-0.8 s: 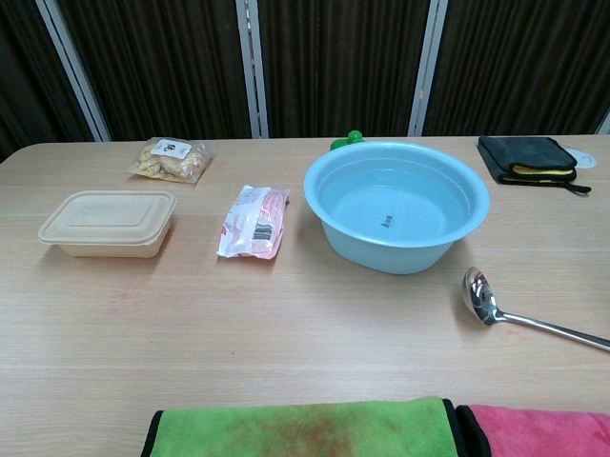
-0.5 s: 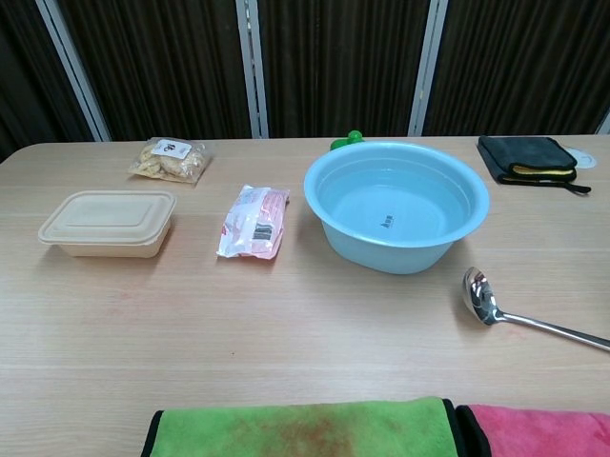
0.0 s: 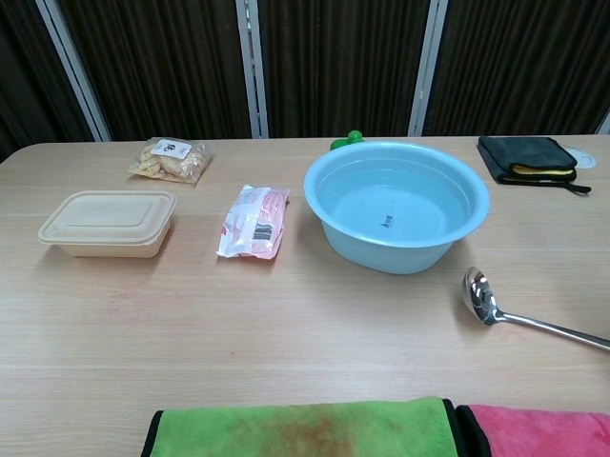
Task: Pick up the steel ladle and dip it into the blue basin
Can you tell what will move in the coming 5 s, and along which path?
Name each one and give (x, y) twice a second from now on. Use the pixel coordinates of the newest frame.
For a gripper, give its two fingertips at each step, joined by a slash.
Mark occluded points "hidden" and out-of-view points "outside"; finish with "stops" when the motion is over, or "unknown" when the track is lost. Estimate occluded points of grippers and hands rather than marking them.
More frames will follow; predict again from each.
steel ladle: (539, 320) (539, 320) (539, 320) (539, 320) (539, 320) (539, 320) (539, 320) (539, 320) (539, 320) (540, 325) (550, 339)
robot gripper with orange fingertips: outside outside (607, 309)/(608, 338) (608, 313)/(608, 343) (598, 317)/(608, 348) (584, 319)/(608, 351) (576, 322)/(605, 354) (574, 328)/(600, 357) (592, 335)/(608, 359) (592, 338)/(604, 356) (597, 340)/(606, 354)

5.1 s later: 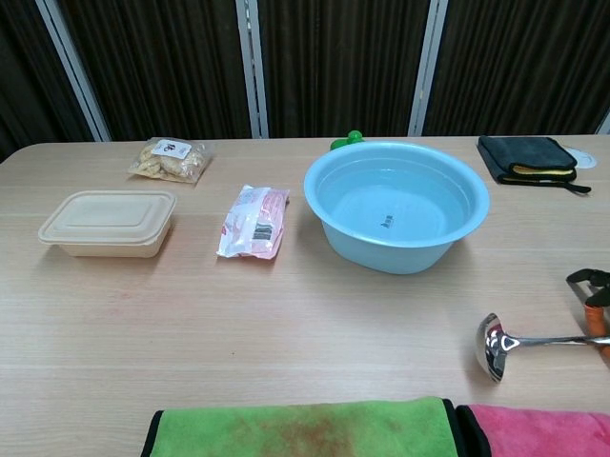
steel ladle: (553, 343) (566, 337) (578, 337) (591, 334) (599, 322) (597, 285) (555, 211) (483, 180) (462, 184) (444, 203) (445, 204)
robot gripper with orange fingertips: (599, 341)/(606, 354) (608, 319)/(608, 332) outside outside outside outside outside (552, 140)/(561, 151) (504, 157)/(513, 168) (478, 183)/(486, 192) (477, 186)/(485, 195)

